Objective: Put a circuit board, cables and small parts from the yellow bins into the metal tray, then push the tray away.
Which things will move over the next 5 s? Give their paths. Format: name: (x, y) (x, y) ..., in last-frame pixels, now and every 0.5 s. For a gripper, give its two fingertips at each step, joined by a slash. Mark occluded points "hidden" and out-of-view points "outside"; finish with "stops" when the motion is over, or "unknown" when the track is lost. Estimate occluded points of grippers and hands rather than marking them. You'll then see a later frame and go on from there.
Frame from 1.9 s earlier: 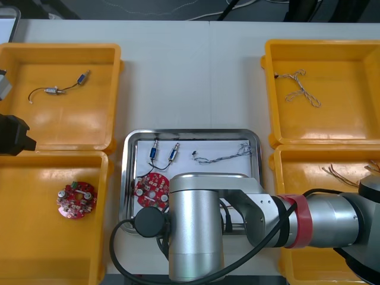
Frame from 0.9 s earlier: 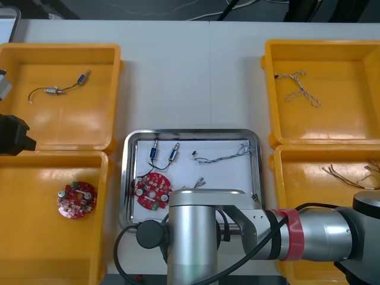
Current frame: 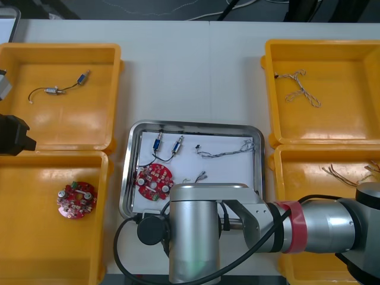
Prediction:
metal tray: (193, 170) (194, 155) (196, 140) (196, 126) (195, 109) (193, 92) (191, 79) (189, 67) (188, 58) stops
robot's right gripper: (191, 227)/(192, 219) (197, 201)/(198, 196) (199, 187)/(199, 182) (196, 172)/(196, 167) (195, 152)/(195, 147) (194, 131)/(194, 127) (192, 115)/(193, 111) (188, 101)/(188, 97) (188, 90)/(188, 86) (189, 93)/(188, 83) (191, 101)/(190, 83)

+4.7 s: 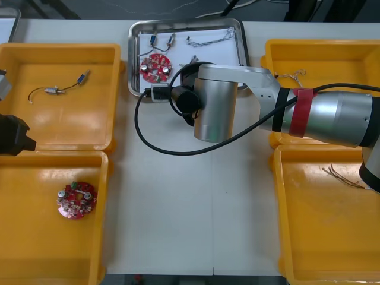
robot's right gripper: (189, 97)/(188, 79) (198, 103)/(197, 85) (204, 101)/(208, 81) (226, 91)/(241, 76) (263, 89)/(284, 83) (320, 109)/(344, 110) (349, 134)/(373, 138) (360, 155)/outside (352, 167)/(376, 169) (349, 167)/(373, 167) (350, 166)/(373, 166)

